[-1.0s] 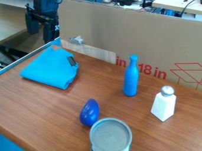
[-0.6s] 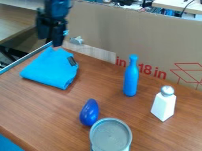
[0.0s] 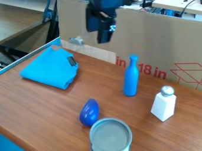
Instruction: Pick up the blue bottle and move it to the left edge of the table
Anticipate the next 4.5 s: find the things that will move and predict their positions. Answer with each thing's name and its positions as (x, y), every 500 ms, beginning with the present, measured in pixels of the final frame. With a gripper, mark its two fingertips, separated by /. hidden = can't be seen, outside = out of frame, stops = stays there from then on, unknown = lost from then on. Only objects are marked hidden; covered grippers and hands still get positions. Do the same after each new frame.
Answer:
blue bottle: (131, 78) (131, 78) (131, 78) (131, 78) (131, 78) (82, 77) (33, 76) (7, 77) (7, 87) (3, 87)
robot gripper: (92, 31)/(104, 42) (112, 43)/(123, 55) (124, 54)/(134, 66) (126, 60)/(135, 68) (129, 65)/(136, 71) (79, 64)/(85, 69) (28, 62)/(34, 68) (1, 65)/(6, 69) (0, 75)/(5, 80) (0, 76)/(4, 83)

